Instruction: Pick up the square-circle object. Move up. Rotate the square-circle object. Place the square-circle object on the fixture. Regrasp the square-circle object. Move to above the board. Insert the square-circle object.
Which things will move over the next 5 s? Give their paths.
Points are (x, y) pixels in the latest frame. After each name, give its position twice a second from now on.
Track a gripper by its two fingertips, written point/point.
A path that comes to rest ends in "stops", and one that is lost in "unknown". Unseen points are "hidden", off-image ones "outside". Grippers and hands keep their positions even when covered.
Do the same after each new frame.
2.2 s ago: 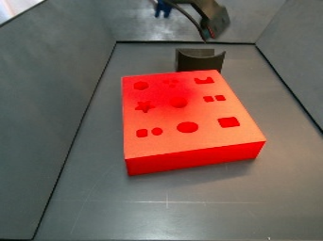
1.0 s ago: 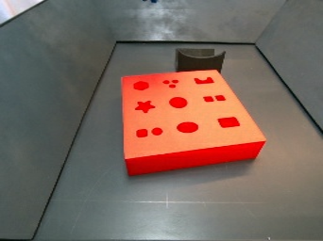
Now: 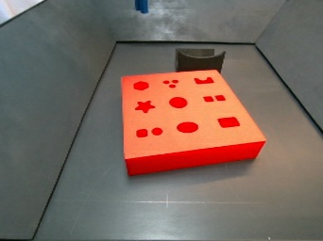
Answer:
blue square-circle peg: (142, 3) (141, 3) (141, 3) (140, 3) (141, 3) (141, 3) (141, 3) (141, 3) (140, 12) (141, 33) (142, 48)
gripper: outside outside outside outside outside outside outside outside (134, 10)/(149, 10) (135, 33)/(150, 33) (137, 52)/(150, 52)

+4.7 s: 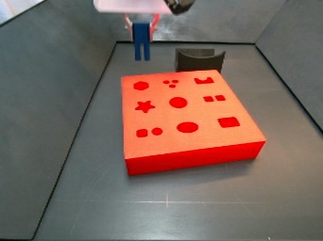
blue square-circle peg: (142, 40) (142, 54) stops
gripper: (136, 42)/(150, 42) (129, 53)/(159, 54) (127, 35)/(159, 35) (125, 26)/(158, 24) (126, 28)/(157, 22) (130, 30)/(153, 21) (135, 31)/(148, 20) (141, 31)/(143, 19) (147, 31)/(138, 20) (152, 30)/(132, 21) (156, 28)/(128, 22)

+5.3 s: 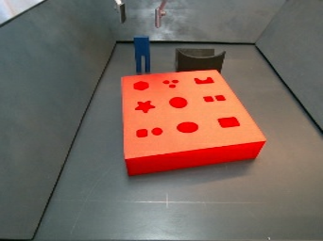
blue square-circle peg: (142, 54) (142, 54) (142, 52) (139, 44) (137, 35) (132, 14) (130, 4) hidden hidden hidden hidden
gripper: (158, 27)/(127, 23) (158, 26)/(125, 26) (157, 43)/(126, 43) (149, 55)/(135, 55) (146, 38)/(131, 37) (141, 13)/(126, 12) outside outside outside outside outside

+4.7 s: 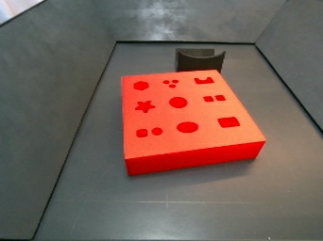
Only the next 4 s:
blue square-circle peg: hidden hidden (151, 1) (159, 18) (157, 43) (152, 68) (150, 92) (148, 103) (150, 108)
gripper: outside outside outside (182, 7)/(150, 8) (176, 53)/(147, 57) (169, 74)/(142, 79) (165, 101)/(140, 106) (163, 107)/(138, 111) (163, 111)/(139, 115)

